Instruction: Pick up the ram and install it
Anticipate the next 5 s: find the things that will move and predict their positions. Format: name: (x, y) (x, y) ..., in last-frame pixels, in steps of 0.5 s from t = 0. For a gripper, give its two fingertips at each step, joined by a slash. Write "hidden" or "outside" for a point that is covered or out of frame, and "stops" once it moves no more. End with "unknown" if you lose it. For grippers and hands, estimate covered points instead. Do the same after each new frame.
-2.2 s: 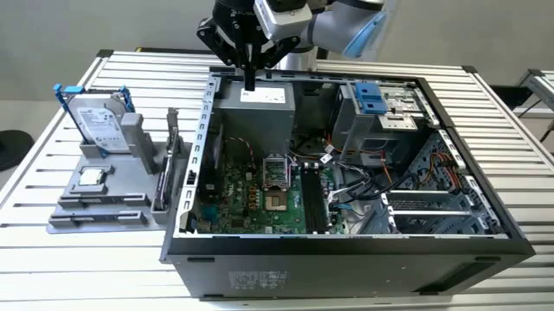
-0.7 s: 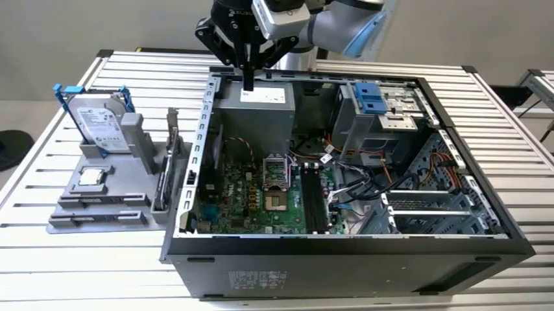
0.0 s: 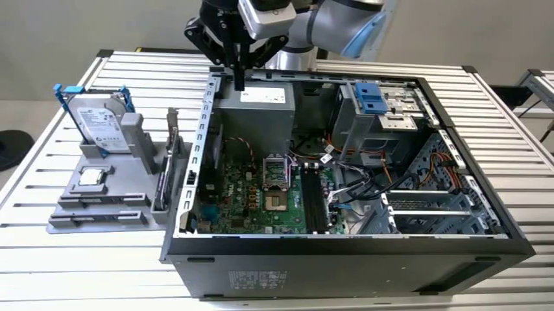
gripper: (242, 87)/(242, 87) (234, 87)/(234, 87) (225, 87)/(225, 87) (217, 86)/(217, 86) (210, 86)/(210, 86) (204, 86)/(204, 86) (197, 86)/(197, 86) (190, 86)/(190, 86) (184, 85)/(184, 85) (179, 85)/(179, 85) (174, 85)/(174, 85)

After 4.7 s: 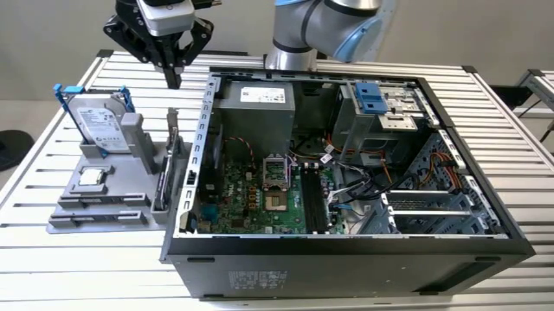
gripper: (177, 85)/(177, 85) (172, 85)/(172, 85) (167, 85)/(167, 85) (163, 85)/(163, 85) (158, 85)/(158, 85) (154, 85)/(154, 85) (151, 85)/(151, 85) stops

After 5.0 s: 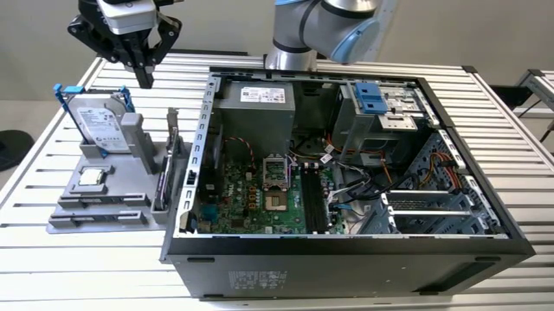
gripper: (148, 85)/(148, 85) (144, 85)/(144, 85) (139, 84)/(139, 84) (134, 84)/(134, 84) (129, 84)/(129, 84) (123, 84)/(123, 84) (118, 84)/(118, 84) (112, 84)/(112, 84) (106, 84)/(106, 84) (102, 84)/(102, 84) (97, 84)/(97, 84)

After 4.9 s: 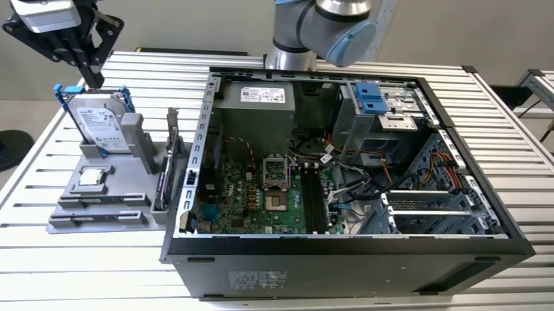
gripper: (97, 84)/(97, 84) (93, 84)/(93, 84) (90, 84)/(90, 84) (90, 84)/(90, 84) (89, 85)/(89, 85) (88, 87)/(88, 87) (86, 90)/(86, 90) (83, 93)/(83, 93) (80, 96)/(80, 96) (77, 100)/(77, 100) (75, 103)/(75, 103)

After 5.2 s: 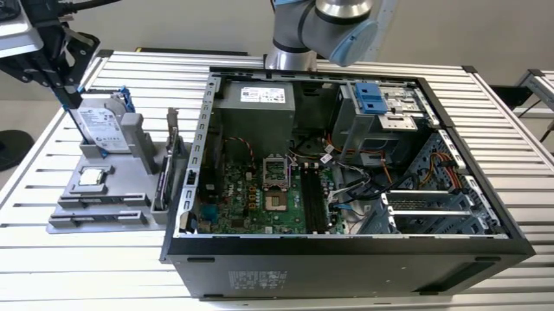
gripper: (74, 104)/(74, 104) (72, 107)/(72, 107) (70, 109)/(70, 109) (68, 112)/(68, 112) (65, 115)/(65, 115) (63, 117)/(63, 117) (61, 120)/(61, 120) (59, 122)/(59, 122) (57, 124)/(57, 124) (55, 125)/(55, 125) (52, 126)/(52, 126)

